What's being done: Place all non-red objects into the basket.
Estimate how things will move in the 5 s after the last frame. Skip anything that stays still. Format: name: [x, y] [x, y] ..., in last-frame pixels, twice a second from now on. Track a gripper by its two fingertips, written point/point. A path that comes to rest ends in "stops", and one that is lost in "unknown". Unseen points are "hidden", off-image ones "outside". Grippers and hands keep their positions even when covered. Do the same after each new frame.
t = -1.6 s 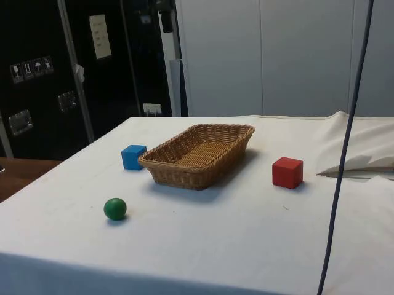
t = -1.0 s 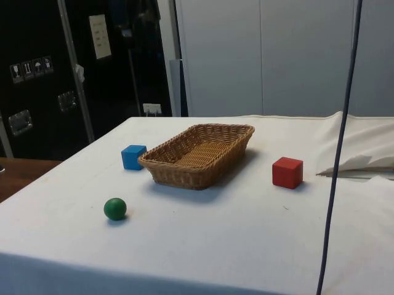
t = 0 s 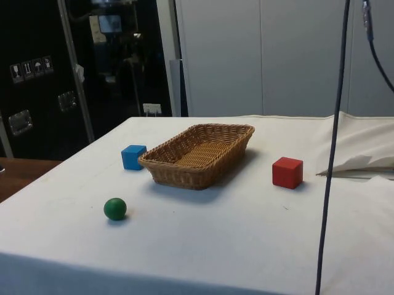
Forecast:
blue cube: [134, 157] [134, 157] [134, 157] [134, 157] [134, 157] [134, 157] [134, 157] [135, 157] [135, 149] [137, 128] [141, 109]
black two-finger gripper: [118, 90]/[137, 81] [118, 107]/[137, 97] [119, 125]/[137, 112] [120, 137]/[136, 124] [122, 147]/[137, 133] [124, 156]/[138, 141] [126, 162]/[139, 148] [128, 162]/[138, 150] [128, 155]/[138, 143] [131, 134]/[140, 124] [134, 115]/[144, 106]

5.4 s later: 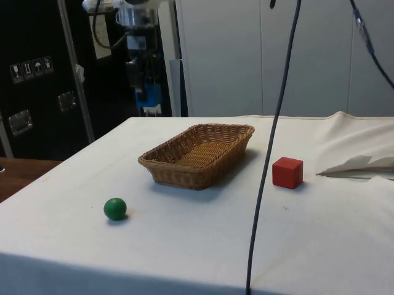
blue cube: [148, 95] [161, 93] [172, 94] [183, 100] [197, 109] [206, 124] [203, 139] [202, 143] [201, 145] stops
black two-finger gripper: [142, 101]/[151, 93] [154, 98]/[164, 91] [166, 99]/[175, 92] [177, 105]/[185, 97] [191, 114]/[199, 106] [200, 130]/[208, 120] [197, 145]/[206, 134] [191, 142]/[202, 131] [185, 134]/[198, 124] [179, 127]/[194, 116] [170, 127]/[187, 117]

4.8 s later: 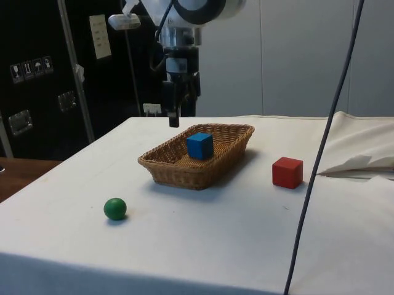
green ball: [115, 209] [115, 209] [115, 209] [115, 209] [115, 209] [115, 209] [115, 209] [115, 209] [114, 210] [113, 207] [114, 186]
black two-finger gripper: [174, 126]/[191, 116] [164, 129]/[182, 118] [147, 136]/[166, 124] [120, 147]/[142, 134] [99, 168]/[123, 152] [91, 192]/[116, 173] [94, 211]/[118, 191] [95, 218]/[119, 196] [99, 220]/[116, 202] [101, 216]/[114, 200] [102, 194]/[114, 180]

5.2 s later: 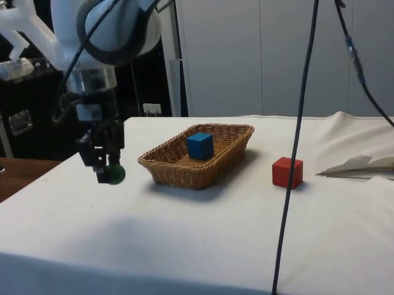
green ball: [114, 174] [131, 155] [148, 142] [162, 134] [174, 138] [184, 146] [192, 153] [194, 159] stops
black two-finger gripper: [103, 182]/[114, 168] [121, 162]/[131, 150] [138, 148]/[147, 137] [153, 139]/[162, 129] [165, 144]/[173, 133] [177, 152]/[185, 140] [184, 159]/[192, 146] [185, 163]/[194, 150] [180, 158]/[191, 142] [171, 142]/[184, 127] [162, 120]/[178, 109]

